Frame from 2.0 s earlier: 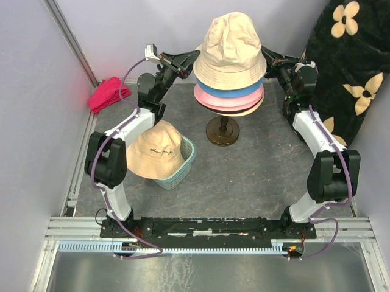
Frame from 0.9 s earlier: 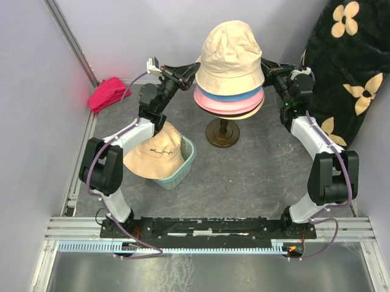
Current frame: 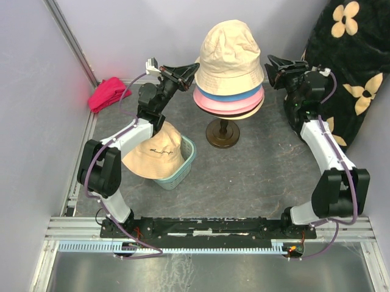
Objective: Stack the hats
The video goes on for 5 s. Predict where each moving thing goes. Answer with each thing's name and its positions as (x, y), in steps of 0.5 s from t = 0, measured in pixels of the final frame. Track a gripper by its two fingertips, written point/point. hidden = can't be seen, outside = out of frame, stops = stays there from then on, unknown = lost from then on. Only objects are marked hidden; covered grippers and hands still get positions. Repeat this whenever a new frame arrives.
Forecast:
robot's left gripper: (200, 64)/(200, 64) (199, 66)/(199, 66) (200, 67)/(200, 67) (201, 67)/(201, 67) (201, 67)/(201, 67) (200, 69)/(200, 69) (200, 70)/(200, 70) (200, 70)/(200, 70) (198, 72)/(198, 72) (198, 86)/(198, 84) (195, 97)/(196, 92)
robot's right gripper: (270, 56)/(267, 64) (281, 61)/(278, 69) (269, 72)/(266, 81) (262, 69)/(260, 78) (260, 74)/(260, 74) (258, 79)/(258, 79) (256, 80)/(256, 80) (256, 80)/(256, 80) (256, 81)/(256, 81) (257, 80)/(257, 81) (260, 80)/(259, 87)

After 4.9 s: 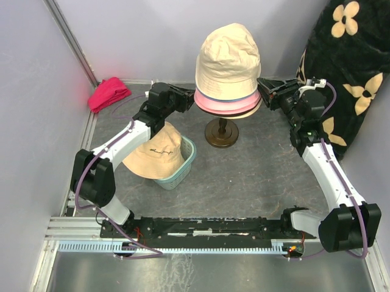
robot's left gripper: (196, 96)/(197, 92) (190, 96)/(191, 89) (180, 90)/(182, 81) (148, 82)/(150, 71) (121, 105)/(124, 93) (114, 122)/(117, 109) (114, 125)/(118, 113) stops
robot's right gripper: (258, 80)/(257, 85) (263, 84)/(264, 92) (274, 72)/(276, 80) (255, 32)/(262, 33) (164, 101)/(173, 93) (158, 137)/(168, 126) (154, 140)/(165, 129) (153, 140)/(162, 131) (154, 138)/(160, 132) (154, 140)/(163, 132) (159, 136)/(159, 136)

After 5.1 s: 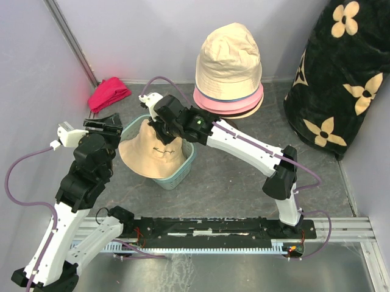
peach bucket hat with lettering: (153, 150) (153, 146) (153, 139) (151, 129) (141, 108) (129, 83) (124, 58) (143, 37) (183, 24) (222, 11) (228, 21)
robot's left gripper: (113, 126)/(117, 114) (114, 126)/(118, 114) (115, 125)/(119, 113) (116, 125)/(120, 113) (111, 120)/(114, 108) (96, 120)/(97, 108) (98, 121)/(100, 109) (102, 123)/(104, 112) (109, 119)/(111, 108) (126, 104)/(130, 93) (140, 90)/(147, 81)
robot's right gripper: (159, 136)/(159, 136) (159, 130)/(159, 130) (157, 119)/(157, 119) (153, 108)/(153, 108) (144, 92)/(144, 92) (131, 60)/(131, 60) (132, 26)/(132, 26) outside outside outside outside

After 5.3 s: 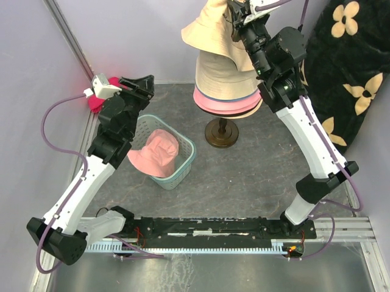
peach bucket hat with lettering: (224, 32) (225, 36) (224, 44) (226, 49) (229, 54) stops
robot's left gripper: (145, 85)/(151, 76) (152, 72)/(159, 63) (156, 68)/(163, 59) (164, 65)/(173, 54) (172, 64)/(181, 53) (177, 59)/(184, 48) (182, 64)/(188, 53) (183, 64)/(187, 53) (186, 63)/(189, 52) (190, 62)/(191, 50) (192, 59)/(191, 49)
robot's right gripper: outside (232, 7)/(232, 7) (225, 20)/(225, 20) (221, 37)/(221, 37) (222, 43)/(233, 35) (253, 38)/(269, 36) (294, 52)/(303, 62) (282, 58)/(280, 69) (281, 50)/(276, 61) (275, 49)/(270, 61) (267, 49)/(261, 60)

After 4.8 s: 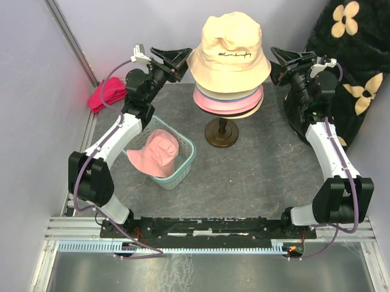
peach bucket hat with lettering: (229, 54) (229, 54) (230, 55) (230, 59) (230, 61) stops
robot's left gripper: (191, 60)/(191, 50) (193, 60)/(192, 51) (193, 58)/(193, 55) (193, 60)/(193, 60) (196, 66)/(196, 66) (196, 68)/(196, 68) (195, 71)/(195, 71) (195, 71)/(195, 71) (195, 72)/(195, 72) (197, 72)/(197, 72) (197, 89)/(197, 84)
robot's right gripper: (272, 49)/(266, 60) (265, 49)/(259, 59) (264, 52)/(262, 55) (262, 56)/(262, 56) (260, 59)/(260, 59) (259, 62)/(259, 62) (258, 63)/(258, 63) (258, 64)/(258, 64) (257, 64)/(257, 64) (259, 64)/(258, 65) (258, 72)/(257, 76)

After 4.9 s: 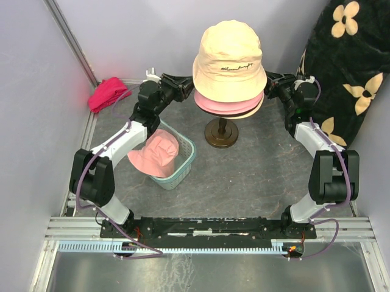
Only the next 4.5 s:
robot's left gripper: (197, 80)/(197, 78) (196, 92)/(197, 85) (184, 92)/(185, 83) (153, 96)/(155, 85) (131, 111)/(133, 99) (121, 121)/(123, 107) stops
robot's right gripper: (259, 71)/(257, 75) (259, 73)/(258, 78) (273, 71)/(275, 77) (301, 33)/(308, 38) (192, 68)/(201, 62) (169, 129)/(179, 119) (161, 141)/(172, 132) (158, 145)/(170, 137) (159, 144)/(168, 138) (161, 143)/(162, 142)

